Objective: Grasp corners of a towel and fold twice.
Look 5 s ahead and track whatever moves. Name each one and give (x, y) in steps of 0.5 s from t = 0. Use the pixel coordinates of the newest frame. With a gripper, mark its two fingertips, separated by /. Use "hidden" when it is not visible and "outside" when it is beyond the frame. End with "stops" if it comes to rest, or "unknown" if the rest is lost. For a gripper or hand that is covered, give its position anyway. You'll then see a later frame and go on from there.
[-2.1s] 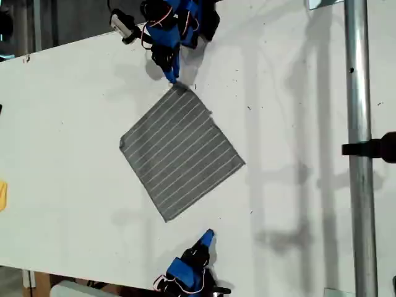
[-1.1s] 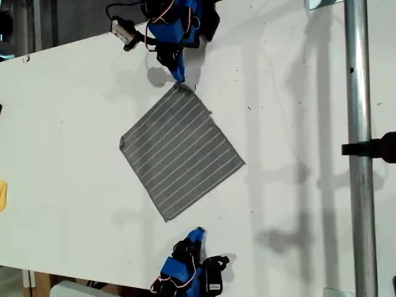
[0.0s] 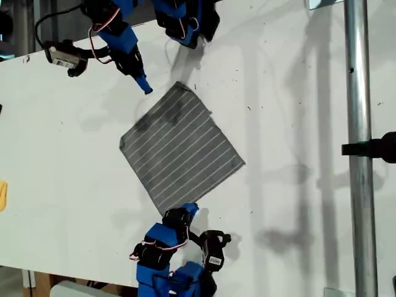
robot's left gripper: (195, 205)/(194, 205) (196, 203)/(196, 203) (198, 207)/(198, 207) (198, 211)/(198, 211) (198, 212)/(198, 212) (199, 213)/(199, 212) (199, 214)/(199, 214) (201, 198)/(203, 190) (211, 174)/(214, 168) (217, 170)/(219, 163) (218, 171)/(218, 171)
robot's right gripper: (148, 76)/(145, 66) (147, 79)/(139, 63) (160, 81)/(153, 61) (177, 86)/(170, 68) (172, 90)/(166, 73) (176, 90)/(170, 74) (177, 93)/(176, 92) (177, 94)/(177, 93) stops

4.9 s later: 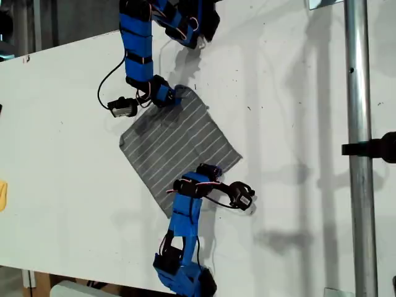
gray striped towel: (179, 150) (180, 152) (183, 168) (186, 168) (186, 167) (186, 167) (184, 169) (190, 171) (188, 172) (175, 171) (163, 176)
robot's left gripper: (218, 170)/(218, 170) (219, 183)/(219, 183) (216, 211)/(216, 211) (212, 226)/(216, 209) (216, 207)/(222, 191) (226, 196)/(231, 183) (227, 195)/(227, 195) (228, 208)/(228, 208) (222, 211)/(222, 211) (183, 214)/(184, 214) (166, 218)/(166, 217)
robot's right gripper: (178, 94)/(178, 94) (189, 105)/(188, 105) (200, 121)/(200, 121) (200, 120)/(200, 119) (196, 117)/(196, 117) (196, 117)/(196, 117) (196, 116)/(195, 116) (199, 117)/(199, 117) (190, 125)/(189, 125) (148, 133)/(148, 133) (134, 134)/(134, 134)

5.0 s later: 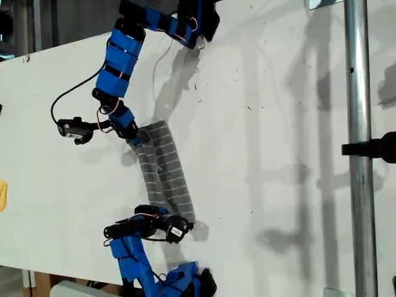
robot's left gripper: (166, 218)/(166, 217) (172, 229)/(172, 229) (180, 220)/(180, 220) (179, 220)/(180, 219) (179, 220)/(179, 219) (180, 222)/(180, 222) (180, 223)/(180, 222) (175, 222)/(175, 221) (160, 226)/(160, 225) (171, 226)/(171, 225) (182, 229)/(183, 225)
robot's right gripper: (134, 134)/(134, 134) (140, 132)/(140, 132) (145, 127)/(145, 127) (147, 133)/(145, 128) (145, 141)/(143, 131) (152, 149)/(150, 139) (152, 149)/(152, 148) (134, 148)/(134, 148) (126, 148)/(126, 147) (139, 143)/(139, 142) (152, 136)/(152, 136)

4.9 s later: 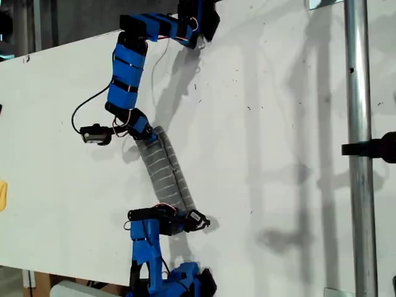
gray striped towel: (168, 179) (168, 179) (168, 179) (169, 177) (170, 176) (170, 176) (170, 176) (170, 176) (170, 177) (173, 181) (176, 154)
robot's left gripper: (181, 228)/(182, 224) (184, 230)/(185, 226) (182, 230)/(186, 218) (179, 239)/(182, 223) (184, 243)/(183, 231) (204, 235)/(203, 231) (208, 234)/(208, 234) stops
robot's right gripper: (152, 136)/(152, 136) (156, 136)/(156, 135) (159, 134)/(159, 133) (160, 127)/(156, 116) (155, 93)/(154, 79) (179, 71)/(184, 54) (153, 88)/(152, 70) (148, 114)/(144, 97) (152, 126)/(147, 110) (165, 143)/(161, 135) (168, 104)/(168, 104)

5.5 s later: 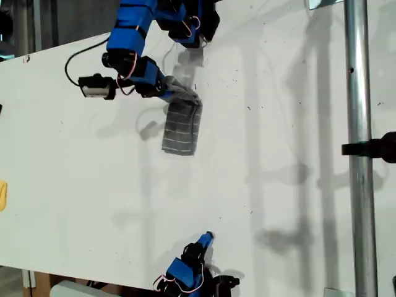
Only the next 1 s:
gray striped towel: (181, 116) (182, 125) (181, 130)
robot's right gripper: (167, 92)/(167, 92) (176, 131)/(176, 130) (136, 133)/(138, 126)

